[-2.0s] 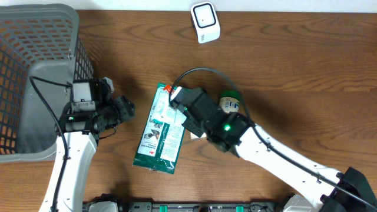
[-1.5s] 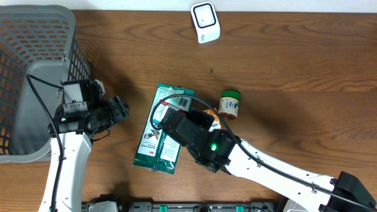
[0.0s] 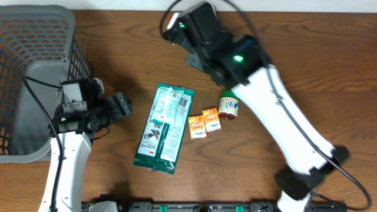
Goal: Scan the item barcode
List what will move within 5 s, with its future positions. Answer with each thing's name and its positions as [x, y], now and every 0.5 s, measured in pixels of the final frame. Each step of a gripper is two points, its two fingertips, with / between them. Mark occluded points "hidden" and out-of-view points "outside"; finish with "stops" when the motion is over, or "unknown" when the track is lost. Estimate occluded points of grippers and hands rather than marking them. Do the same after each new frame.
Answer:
red stick sachet: [174, 22] hidden hidden hidden hidden hidden hidden hidden [306, 82] [307, 95] [309, 116]
robot's right gripper: [202, 39]/[202, 39] [206, 26]/[206, 26] [217, 25]/[217, 25] [219, 19]/[219, 19] [222, 26]/[222, 26] [221, 31]/[221, 31] [222, 29]/[222, 29] [233, 24]/[233, 24] [292, 59]/[292, 59] [310, 95]/[310, 95] [296, 104]/[308, 105]

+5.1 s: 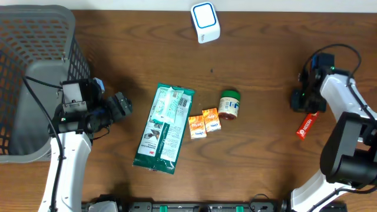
red stick sachet: [310, 120] [311, 121] [315, 123] [319, 125] [324, 126] [324, 126] [325, 125] [325, 125] hidden [325, 125] hidden
robot's right gripper: [297, 109]/[301, 110] [303, 116]/[307, 118] [307, 118]/[311, 120] [300, 121]/[303, 123] [314, 129]/[319, 132] [315, 128]/[318, 130] [277, 107]/[290, 113] [254, 98]/[271, 108] [227, 88]/[249, 93] [224, 90]/[246, 95] [223, 99]/[244, 103]

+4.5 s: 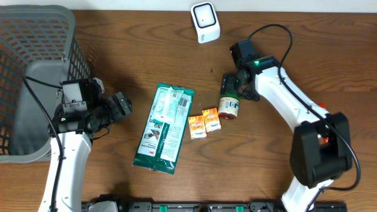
green-lidded jar: [229, 105] [231, 106] [231, 107] [230, 107] [228, 108] [229, 108] [228, 108] [230, 109] [230, 109] [229, 96] [234, 84]
robot's right gripper: [224, 90]/[246, 95] [223, 99]/[244, 103] [219, 101]/[239, 102] [221, 100]/[240, 102] [220, 92]/[242, 95] [217, 96]/[239, 96] [219, 99]/[242, 99] [220, 104]/[240, 104] [222, 102]/[238, 102] [221, 88]/[238, 88] [225, 73]/[242, 73]

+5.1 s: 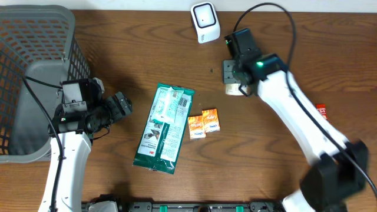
green-lidded jar: [236, 82] [252, 90] [251, 100] [247, 104] [248, 108] stops
robot's right gripper: [228, 69]/[246, 69] [248, 76]/[268, 77] [243, 95]/[261, 95] [238, 93]/[255, 92] [233, 94]/[260, 92] [237, 91]/[262, 86] [241, 83]/[265, 73] [235, 96]/[262, 88] [237, 107]/[258, 100] [238, 112]/[257, 106] [238, 115]/[255, 109]

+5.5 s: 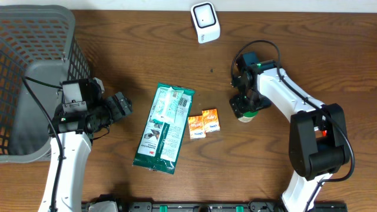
green-lidded jar: [248, 109] [248, 109] [249, 99] [261, 58] hidden hidden hidden hidden hidden [250, 20] [306, 68]
robot's right gripper: [237, 115]/[256, 108] [239, 116]/[254, 111] [238, 103]/[255, 98] [249, 59]/[272, 56] [226, 35]/[246, 32] [199, 12]/[216, 12] [192, 6]/[206, 6] outside/[206, 0] [192, 5]/[206, 6] [245, 19]/[262, 21] [297, 71]/[315, 75]

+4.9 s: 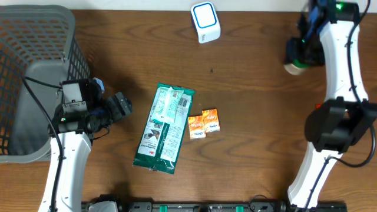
green-lidded jar: [298, 62] [337, 92] [347, 104] stops
robot's right gripper: [289, 64]/[307, 66] [327, 90]/[344, 99] [333, 93]/[354, 111] [339, 85]/[361, 105] [294, 68]/[318, 82] [237, 96]/[248, 97] [203, 118]/[211, 116] [200, 120]/[209, 116] [199, 118]/[209, 115] [201, 117]/[209, 115] [213, 118]/[215, 117]

